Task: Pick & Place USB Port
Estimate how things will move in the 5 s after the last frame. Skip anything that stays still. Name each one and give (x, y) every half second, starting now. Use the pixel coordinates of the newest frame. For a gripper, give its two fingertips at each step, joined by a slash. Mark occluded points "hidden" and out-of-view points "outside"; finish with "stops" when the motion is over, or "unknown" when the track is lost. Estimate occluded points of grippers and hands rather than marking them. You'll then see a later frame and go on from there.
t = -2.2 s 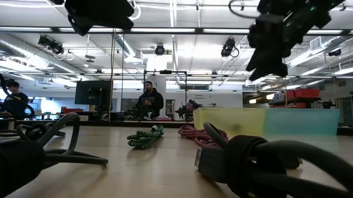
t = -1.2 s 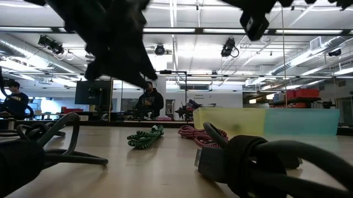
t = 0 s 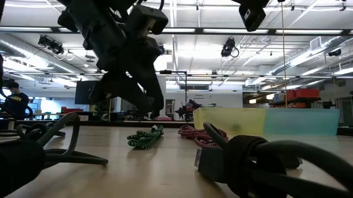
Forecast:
green and black braided cable: (146, 137) (146, 138) (147, 138) (146, 138) (140, 136) (157, 66) (178, 13) (193, 14) (200, 24) (206, 39) (219, 61)
robot's left gripper: (153, 111)/(162, 101) (146, 130)/(160, 119) (147, 146)/(164, 133) (141, 153)/(152, 147) (145, 147)/(146, 147) (160, 70)/(160, 70) outside outside outside (193, 10)/outside outside
robot's right gripper: outside outside outside outside outside (218, 6)/(216, 18) outside outside outside/(195, 0) (191, 26)/(191, 27) (211, 50)/(212, 50)

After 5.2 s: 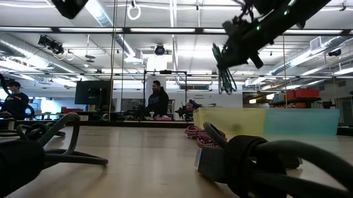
green and black braided cable: (224, 70) (228, 81) (230, 88) hidden hidden hidden hidden hidden hidden hidden hidden
robot's left gripper: outside outside outside outside (161, 46)/(158, 40) (200, 96)/(193, 101) (211, 114)/(202, 122) (214, 137)/(204, 145) (234, 111)/(227, 120) (229, 123)/(221, 130) (225, 145)/(221, 151)
robot's right gripper: (218, 66)/(218, 66) (225, 78)/(225, 78) (222, 77)/(230, 80) (207, 43)/(210, 56) outside outside outside stops

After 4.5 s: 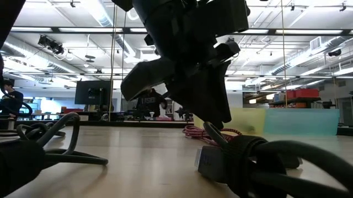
pink braided cable: (211, 135) (207, 135) (178, 52) (161, 3) hidden hidden hidden hidden (204, 32) (218, 69) (229, 90)
robot's left gripper: (229, 123)/(221, 130) (225, 145)/(221, 151) (219, 68)/(219, 68) outside outside outside outside outside outside outside outside
robot's right gripper: outside outside outside outside outside outside outside outside (202, 37)/(202, 37) (218, 76)/(218, 76) (229, 87)/(230, 88)

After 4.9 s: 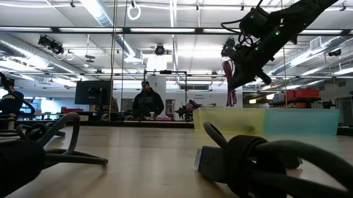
pink braided cable: (229, 84) (228, 116) hidden hidden hidden hidden hidden hidden hidden hidden hidden
robot's right gripper: (229, 87)/(229, 87) (228, 86)/(234, 89) (215, 70)/(218, 77) (332, 26)/(320, 43) outside outside outside outside outside outside outside

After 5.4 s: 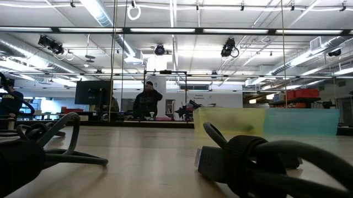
dark green cable: hidden hidden hidden hidden (245, 56) (223, 81) (217, 101) hidden hidden hidden hidden
robot's left gripper: outside outside outside outside outside (182, 24)/(181, 24) (180, 42)/(180, 43) (182, 46)/(182, 47) (173, 52)/(173, 53) (167, 46)/(167, 46) (161, 30)/(161, 28)
robot's right gripper: outside outside outside (304, 56)/(304, 56) (227, 44)/(227, 44) (212, 69)/(212, 69) (212, 98)/(213, 98) (208, 93)/(212, 95) (246, 68)/(245, 76) outside/(346, 36) outside

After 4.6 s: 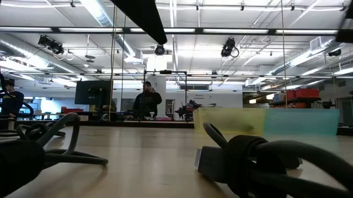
dark blue braided cable: hidden hidden hidden hidden hidden (346, 144) (291, 98) (242, 65) (226, 82) (226, 100) hidden
robot's left gripper: (165, 43)/(165, 43) (162, 29)/(162, 26) (161, 27)/(162, 24) (162, 27)/(162, 24) (162, 27)/(162, 24) (162, 27)/(162, 24) (165, 24)/(166, 21) (170, 18)/(170, 14) (173, 20)/(174, 17) (177, 28)/(178, 26) (164, 47)/(164, 47)
robot's right gripper: outside outside outside outside outside outside (277, 53)/(277, 53) (238, 61)/(238, 61) (221, 80)/(221, 80) (222, 97)/(223, 97) (204, 83)/(210, 88)

